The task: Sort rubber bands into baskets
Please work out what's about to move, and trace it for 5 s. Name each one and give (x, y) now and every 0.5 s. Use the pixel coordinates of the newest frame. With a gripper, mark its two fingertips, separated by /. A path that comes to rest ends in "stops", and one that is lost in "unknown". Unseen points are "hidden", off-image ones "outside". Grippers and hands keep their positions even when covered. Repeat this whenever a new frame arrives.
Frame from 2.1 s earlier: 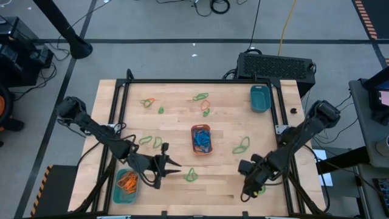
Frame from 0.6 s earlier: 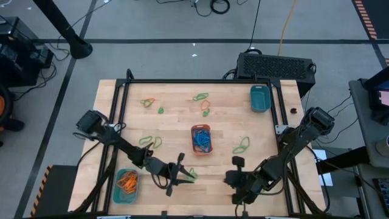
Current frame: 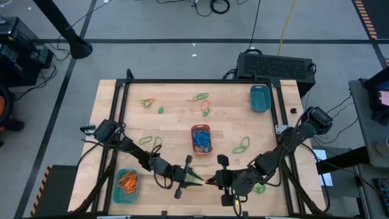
orange rubber band: (206, 181) (207, 179) (205, 178) (203, 171) (201, 160) hidden hidden (132, 181) (131, 182) stops
robot's left gripper: (204, 181)/(202, 186) (209, 179)/(207, 184) (210, 178)/(209, 182) (210, 176)/(210, 176) (193, 151)/(194, 151) (148, 174)/(148, 174) (128, 181)/(128, 181) (125, 181)/(126, 185) (126, 173)/(127, 177) (150, 122)/(151, 126) (151, 100)/(152, 102)
robot's right gripper: (206, 182)/(206, 182) (204, 181)/(204, 181) (204, 180)/(204, 179) (206, 180)/(205, 176) (218, 173)/(217, 167) (216, 175)/(215, 168) (217, 178)/(216, 171) (217, 178)/(216, 171) (217, 178)/(216, 171) (213, 168)/(212, 161) (211, 152)/(211, 146)

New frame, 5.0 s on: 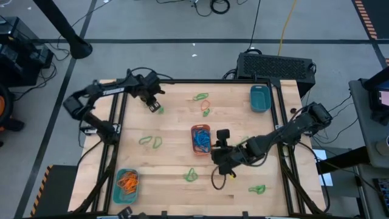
orange rubber band: hidden (150, 102) (150, 102) hidden hidden (129, 178) hidden hidden hidden (128, 181) (128, 181)
robot's left gripper: (151, 100)/(152, 102) (152, 100)/(154, 102) (152, 103)/(152, 104) (156, 97)/(156, 97) (146, 111)/(146, 111) (138, 145)/(138, 145) (131, 181)/(131, 181) (128, 184)/(128, 184) (128, 183)/(129, 187) (169, 143)/(169, 147) (200, 102)/(201, 106)
robot's right gripper: (211, 152)/(211, 146) (209, 140)/(208, 134) (212, 141)/(211, 136) (212, 142)/(211, 137) (213, 148)/(212, 142) (213, 149)/(213, 143) (213, 149)/(213, 143) (213, 149)/(213, 143) (213, 149)/(213, 143) (215, 148)/(215, 143) (228, 143)/(229, 137)

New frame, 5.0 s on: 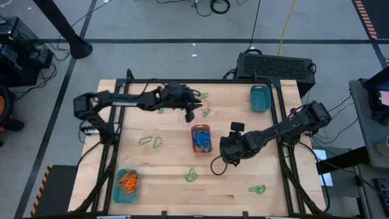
orange rubber band: (205, 105) hidden hidden hidden hidden hidden hidden hidden (130, 191) stops
robot's left gripper: (200, 102)/(201, 106) (209, 100)/(210, 103) (208, 105)/(209, 107) (200, 107)/(201, 110) (200, 108)/(200, 108) (185, 111)/(185, 111) (151, 145)/(151, 145) (127, 181)/(127, 181) (122, 188)/(122, 189) (119, 182)/(120, 186) (119, 190)/(121, 195)
robot's right gripper: (228, 143)/(229, 137) (228, 142)/(229, 136) (238, 140)/(239, 135) (234, 141)/(235, 136) (233, 140)/(234, 135) (234, 140)/(234, 135) (229, 144)/(229, 139) (219, 153)/(219, 147) (221, 156)/(221, 150) (221, 157)/(221, 151) (221, 163)/(221, 157)

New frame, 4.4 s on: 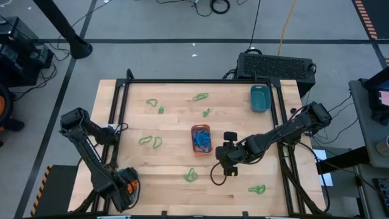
green rubber band: (191, 177) (191, 177) (191, 177) (191, 177) (191, 177) (191, 177) (191, 177) (190, 177) (192, 175) (196, 171) (200, 168)
robot's left gripper: (119, 183)/(120, 185) (115, 191)/(116, 196) (163, 172)/(165, 177) (188, 167)/(190, 171) (187, 164)/(189, 169) (191, 170)/(191, 175) (186, 172)/(187, 177) (186, 173)/(186, 174) (189, 168)/(189, 168) (196, 163)/(196, 163) (202, 161)/(202, 161)
robot's right gripper: (221, 157)/(221, 151) (222, 162)/(222, 156) (220, 163)/(220, 157) (221, 165)/(221, 159) (221, 166)/(221, 160) (221, 166)/(221, 160) (221, 166)/(221, 160) (221, 166)/(221, 160) (213, 169)/(213, 163) (202, 173)/(201, 166) (202, 163)/(202, 156)

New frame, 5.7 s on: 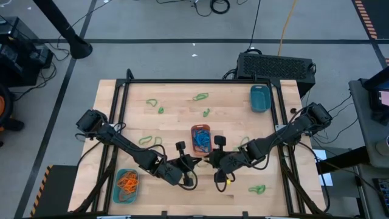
green rubber band: (203, 162) (205, 158) (220, 111) hidden hidden hidden (260, 96) hidden hidden (260, 96) (260, 96)
robot's left gripper: (202, 158)/(202, 158) (196, 156)/(197, 161) (174, 134)/(176, 140) (175, 120)/(176, 126) (174, 118)/(174, 124) (172, 114)/(172, 121) stops
robot's right gripper: (204, 160)/(204, 157) (207, 152)/(207, 152) (230, 112)/(230, 112) (253, 89)/(253, 89) (258, 96)/(258, 96) (261, 93)/(261, 92) (262, 93)/(265, 90) (250, 102)/(253, 99) (238, 132)/(240, 128) (236, 149)/(237, 144) (238, 150)/(238, 145)

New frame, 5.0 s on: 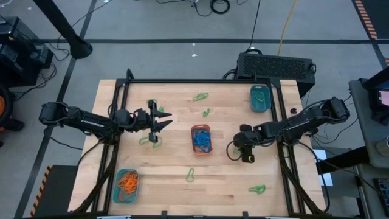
green rubber band: (239, 150) (239, 150) (240, 135) (241, 120) (242, 111) hidden hidden (259, 103) stops
robot's left gripper: (172, 115)/(173, 121) (172, 115)/(173, 121) (177, 117)/(178, 123) (174, 126)/(175, 131) (172, 128)/(172, 133) (171, 128)/(172, 133) (171, 128)/(172, 133) (171, 128)/(172, 133) stops
robot's right gripper: (238, 150)/(238, 145) (240, 149)/(240, 146) (233, 146)/(233, 146) (249, 115)/(249, 115) (259, 100)/(259, 100) (263, 97)/(263, 97) (262, 98)/(265, 96) (244, 98)/(246, 96) (211, 103)/(213, 101) (202, 102)/(203, 99) (203, 101)/(204, 99)

